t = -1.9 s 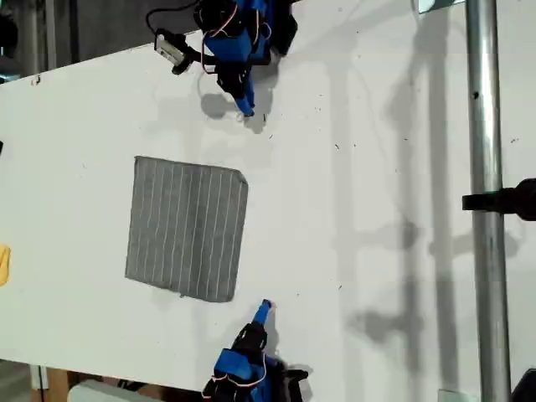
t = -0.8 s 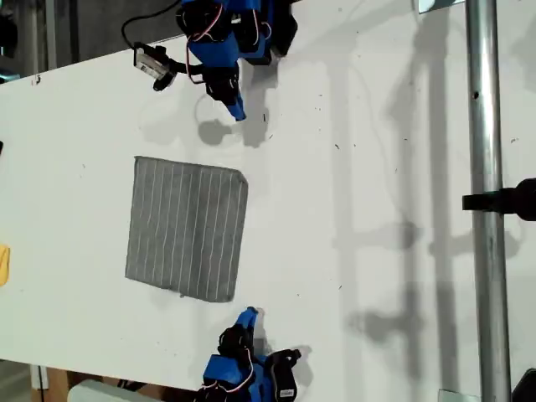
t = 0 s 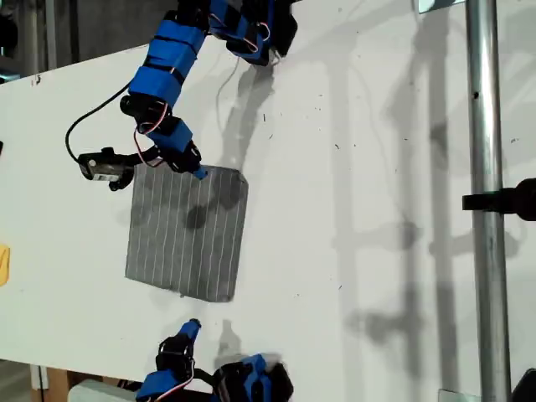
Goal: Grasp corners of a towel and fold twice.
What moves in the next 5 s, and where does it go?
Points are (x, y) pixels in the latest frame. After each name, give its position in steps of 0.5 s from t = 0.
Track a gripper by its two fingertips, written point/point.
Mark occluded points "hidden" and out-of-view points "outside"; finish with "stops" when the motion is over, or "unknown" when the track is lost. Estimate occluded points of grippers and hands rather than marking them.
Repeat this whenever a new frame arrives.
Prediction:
gray striped towel: (186, 228) (186, 228) (186, 228) (186, 228) (186, 228) (186, 228) (184, 225) (184, 225) (184, 225) (183, 225) (202, 224)
robot's left gripper: (196, 318)/(196, 318) (181, 309)/(181, 309) (185, 306)/(185, 306) (190, 305)/(190, 305) (194, 310)/(194, 310) (196, 307)/(196, 307) (206, 301)/(211, 286) (210, 297)/(220, 270) (221, 295)/(228, 272) (223, 293)/(223, 292) (231, 289)/(231, 288)
robot's right gripper: (200, 176)/(200, 176) (195, 178)/(194, 177) (208, 176)/(192, 154) (212, 182)/(197, 162) (221, 175)/(207, 156) (230, 174)/(221, 161) (229, 177)/(229, 176) (230, 177)/(229, 177) (231, 178)/(231, 177) (232, 179)/(231, 179) (244, 172)/(244, 172)

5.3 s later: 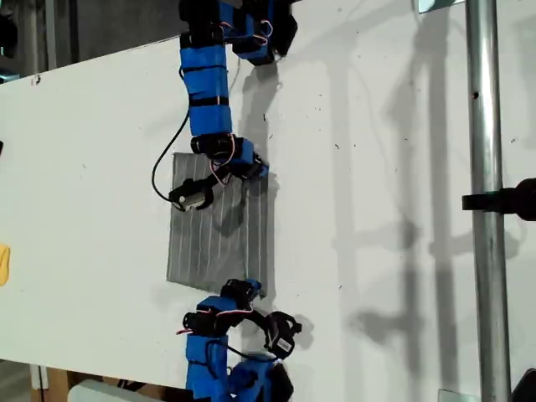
gray striped towel: (218, 224) (231, 220) (244, 217) (225, 214) (219, 212) (225, 215) (225, 217) (224, 222) stops
robot's left gripper: (257, 291)/(257, 290) (302, 302)/(302, 301) (263, 290)/(263, 289) (198, 280)/(198, 279) (195, 281)/(195, 280) (219, 282)/(220, 281) (228, 277)/(228, 277) (222, 288)/(225, 278) (216, 313)/(219, 288) (248, 318)/(245, 313) (256, 310)/(256, 310)
robot's right gripper: (263, 164)/(263, 163) (306, 152)/(306, 152) (255, 153)/(255, 153) (201, 147)/(201, 147) (197, 141)/(197, 141) (235, 144)/(235, 144) (242, 148)/(242, 147) (235, 132)/(231, 120) (225, 100)/(227, 76) (246, 96)/(252, 76) (245, 99)/(252, 73)

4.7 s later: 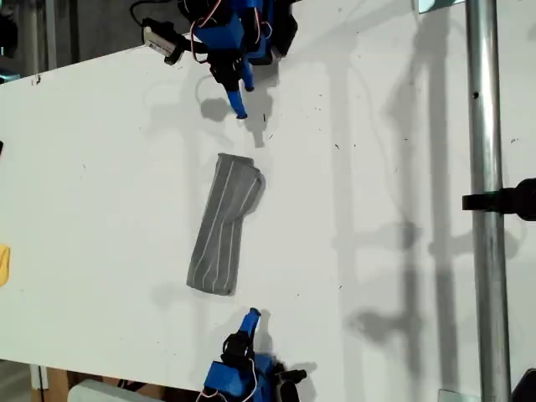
gray striped towel: (224, 224) (224, 224) (224, 224) (221, 233) (218, 236) (226, 169) (229, 164) (229, 173) (229, 185) stops
robot's left gripper: (255, 311)/(255, 311) (256, 310)/(256, 310) (257, 310)/(257, 310) (260, 312)/(260, 312) (260, 313)/(260, 313) (260, 313)/(260, 313) (261, 313)/(261, 313) (261, 313)/(261, 313) (261, 313)/(261, 313) (263, 311)/(263, 311) (266, 308)/(265, 307)
robot's right gripper: (247, 95)/(253, 72) (239, 115)/(245, 89) (236, 146)/(240, 121) (230, 163)/(236, 141) (218, 177)/(219, 174) (213, 119)/(213, 118) (215, 130)/(215, 129) (212, 177)/(212, 177) (169, 222)/(172, 205) (179, 194)/(180, 189) (245, 110)/(245, 110)

